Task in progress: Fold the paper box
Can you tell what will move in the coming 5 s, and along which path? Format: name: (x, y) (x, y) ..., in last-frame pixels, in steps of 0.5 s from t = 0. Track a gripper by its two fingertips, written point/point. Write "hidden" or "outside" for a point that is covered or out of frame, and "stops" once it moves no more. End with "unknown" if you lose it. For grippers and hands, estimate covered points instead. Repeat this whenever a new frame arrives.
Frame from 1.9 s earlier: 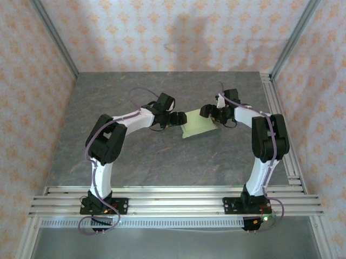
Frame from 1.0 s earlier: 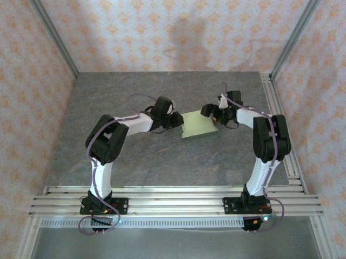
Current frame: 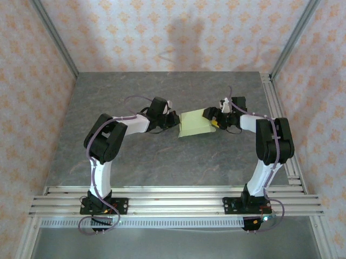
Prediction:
light green paper box: (196, 123) (196, 122) (196, 118) (200, 109) (199, 104) (199, 104) (198, 112) (197, 118) (197, 117) (195, 117) (194, 121)
robot's left gripper: (179, 122)/(180, 121) (177, 123)/(180, 121) (164, 115)/(175, 114) (163, 106)/(180, 118) (171, 107)/(182, 125) (163, 98)/(175, 116) (174, 100)/(178, 120) (184, 110)/(183, 126) (184, 113)/(183, 123) (184, 115)/(183, 123) (181, 116)/(181, 124)
robot's right gripper: (202, 116)/(211, 122) (203, 114)/(207, 118) (203, 111)/(206, 115) (209, 102)/(211, 106) (209, 96)/(210, 101) (210, 99)/(208, 105) (209, 108)/(207, 114) (207, 113)/(206, 120) (207, 113)/(206, 120) (207, 113)/(206, 120) (213, 107)/(214, 123)

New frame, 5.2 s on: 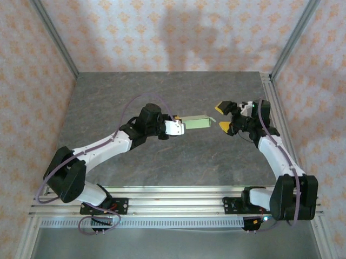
light green paper box: (194, 122) (191, 129) (188, 136) (188, 136) (188, 135) stops
robot's left gripper: (180, 121)/(180, 128) (176, 135)/(178, 141) (175, 137)/(177, 143) (176, 136)/(178, 142) (177, 136)/(178, 141) (177, 136)/(178, 141) (177, 136)/(178, 141) (177, 136)/(178, 141) (177, 135)/(179, 141) (173, 134)/(178, 147) (167, 129)/(176, 144)
robot's right gripper: (216, 108)/(220, 122) (218, 112)/(229, 119) (209, 125)/(221, 119) (205, 128)/(208, 125) (204, 125)/(206, 123) (203, 125)/(206, 121) (203, 124)/(209, 117) (205, 122)/(206, 122) stops

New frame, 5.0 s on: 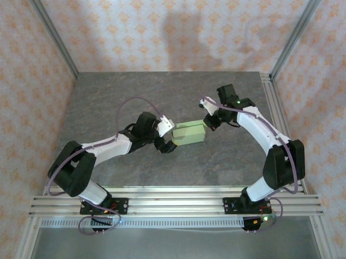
robot's left gripper: (167, 129)/(177, 144) (161, 122)/(176, 134) (167, 125)/(180, 127) (172, 126)/(180, 125) (173, 125)/(180, 125) (174, 125)/(181, 125) (175, 125)/(182, 125) (173, 125)/(183, 125) (169, 122)/(183, 122) (171, 117)/(180, 120) (173, 120)/(179, 122)
robot's right gripper: (205, 122)/(206, 122) (208, 121)/(208, 121) (208, 119)/(208, 119) (208, 118)/(208, 118) (209, 118)/(209, 118) (210, 120)/(211, 120) stops

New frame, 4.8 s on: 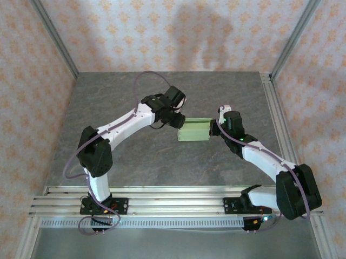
robot's left gripper: (173, 119)/(180, 122) (174, 120)/(180, 122) (177, 121)/(180, 123) (179, 122)/(180, 122) stops

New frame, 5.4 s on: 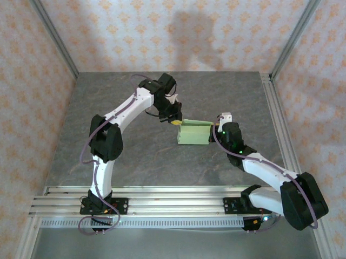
light green paper box: (195, 132) (195, 134) (196, 135) (196, 136) (195, 138) (194, 139) stops
robot's left gripper: (181, 122)/(181, 122) (180, 126)/(181, 126) (182, 137)/(182, 137) (181, 132)/(185, 132) (175, 119)/(183, 117) (171, 126)/(179, 123) (172, 137)/(179, 133) (163, 125)/(181, 121) (173, 110)/(188, 122) (184, 119)/(190, 130) (189, 131)/(191, 136)
robot's right gripper: (213, 125)/(213, 125) (213, 125)/(213, 125) (214, 127)/(214, 127) (213, 127)/(213, 127) (212, 129)/(212, 129) (211, 130)/(211, 130) (211, 131)/(212, 131) (212, 131)/(212, 131) (211, 133)/(211, 133) stops

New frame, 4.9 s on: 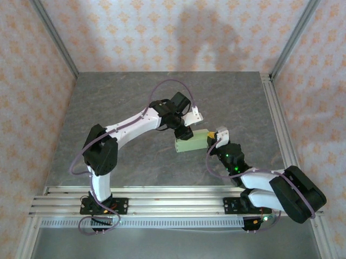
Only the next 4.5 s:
robot's left gripper: (189, 130)/(191, 136) (190, 134)/(192, 138) (190, 134)/(192, 138) (191, 133)/(193, 137) (192, 134)/(194, 138) (193, 136)/(194, 140) (186, 131)/(193, 141) (176, 132)/(183, 138) (177, 133)/(183, 138) (172, 129)/(186, 141)
robot's right gripper: (209, 133)/(209, 133) (209, 133)/(209, 133) (207, 135)/(212, 133) (210, 134)/(223, 131) (216, 126)/(226, 131) (208, 129)/(215, 133) stops

